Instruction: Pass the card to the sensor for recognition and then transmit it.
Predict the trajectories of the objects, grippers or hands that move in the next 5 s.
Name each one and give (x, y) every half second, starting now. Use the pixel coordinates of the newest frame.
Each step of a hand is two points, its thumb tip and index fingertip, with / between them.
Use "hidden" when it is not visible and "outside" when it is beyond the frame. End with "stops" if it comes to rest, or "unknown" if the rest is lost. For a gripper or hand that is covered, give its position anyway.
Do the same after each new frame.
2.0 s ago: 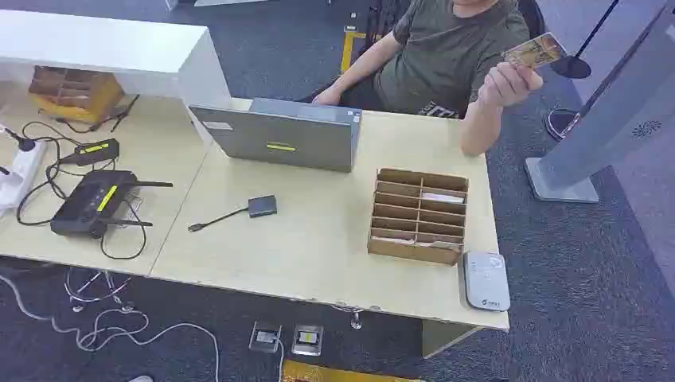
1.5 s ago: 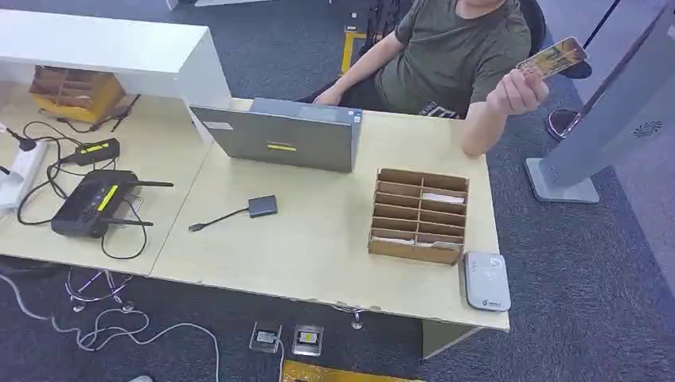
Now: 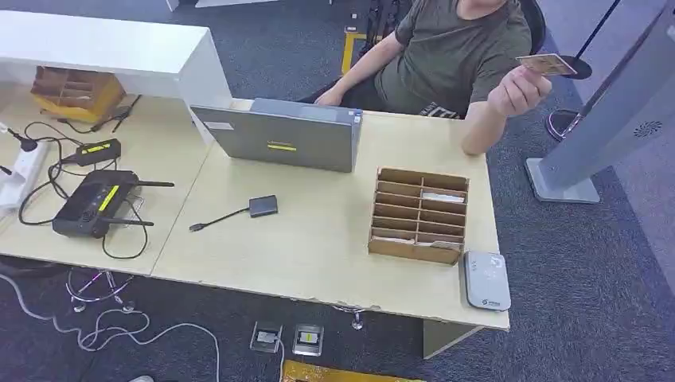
yellow printed card: (546, 64) (550, 72) (549, 92) hidden (530, 159) (535, 153) (525, 174) (504, 215) (506, 236) (493, 257) (479, 278)
robot hand: outside outside (596, 121)/(612, 35) (555, 142)/(559, 75) (537, 159)/(536, 98) (537, 156)/(542, 134) (524, 180)/(528, 168) (500, 222)/(502, 209) (502, 243)/(506, 231) (491, 263)/(493, 252) (479, 283)/(480, 272)
human hand on the right: (536, 72)/(548, 88) (542, 78)/(556, 92) (543, 95)/(557, 106) (520, 130)/(529, 143) (516, 154)/(519, 169) (519, 157)/(519, 173) (413, 72)/(407, 82) (388, 84)/(382, 94) (384, 88)/(378, 98) stops

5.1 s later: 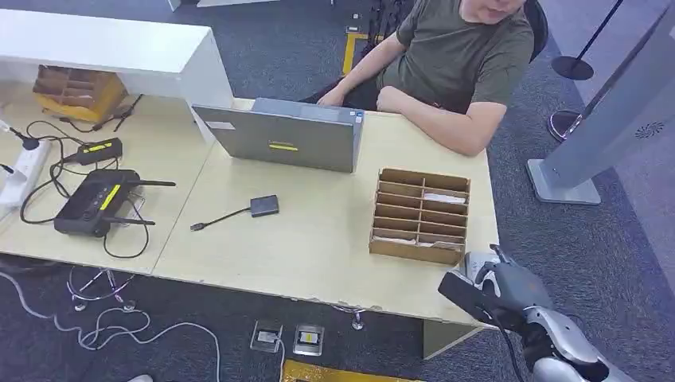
yellow printed card: (477, 282) (483, 272) (489, 271) (499, 275) (507, 267) (564, 148) (533, 132) (516, 145) (509, 150) (440, 123) (398, 112)
robot hand: (477, 287)/(478, 276) (485, 279)/(486, 267) (489, 276)/(491, 265) (498, 281)/(500, 270) (505, 273)/(507, 263) (561, 154)/(561, 141) (530, 138)/(527, 127) (517, 151)/(514, 139) (514, 156)/(510, 145) (497, 181)/(501, 137) (479, 210)/(486, 148)
human hand on the right: (384, 89)/(378, 99) (384, 89)/(378, 99) (384, 89)/(378, 99) (383, 89)/(377, 99) (383, 89)/(377, 99) (385, 77)/(378, 87) (435, 72)/(423, 65) (482, 118)/(460, 109) (505, 147)/(497, 164) (439, 119)/(430, 126) (397, 107)/(387, 109)

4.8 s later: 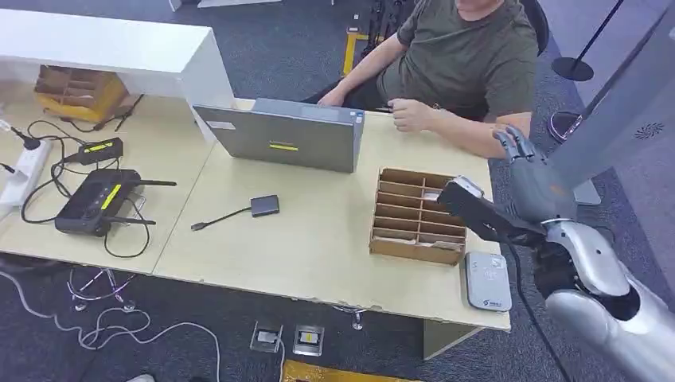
yellow printed card: (399, 108) (396, 119) (394, 126) stops
robot hand: (487, 195)/(495, 133) (467, 233)/(474, 171) (453, 255)/(460, 196) (450, 255)/(459, 201) (453, 257)/(463, 204) (451, 258)/(461, 206) (447, 258)/(458, 207) (444, 259)/(454, 208) (441, 260)/(453, 211) (441, 259)/(452, 217) (443, 255)/(450, 231)
human hand on the right: (400, 102)/(389, 103) (394, 114)/(385, 118) (391, 122)/(384, 129) stops

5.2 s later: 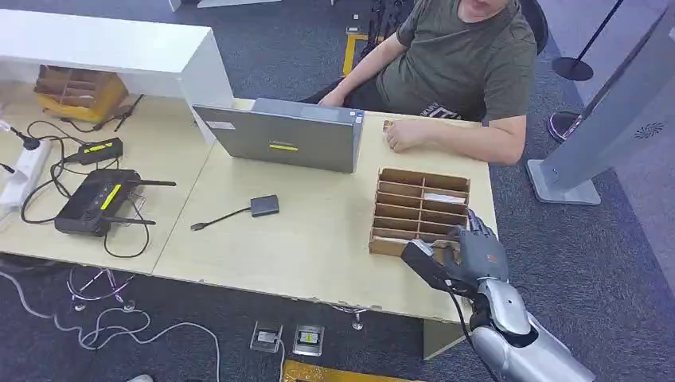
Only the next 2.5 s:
white card: (442, 246) (445, 245) (446, 233) (463, 133) (449, 85) (447, 89)
robot hand: (444, 253)/(449, 236) (444, 252)/(448, 238) (443, 242)/(448, 227) (465, 139)/(471, 123) (455, 87)/(460, 71) (451, 93)/(457, 76)
human hand on the right: (392, 123)/(386, 132) (391, 123)/(385, 130) (391, 123)/(385, 130) (388, 115)/(382, 125) (434, 82)/(420, 83) (446, 87)/(436, 91)

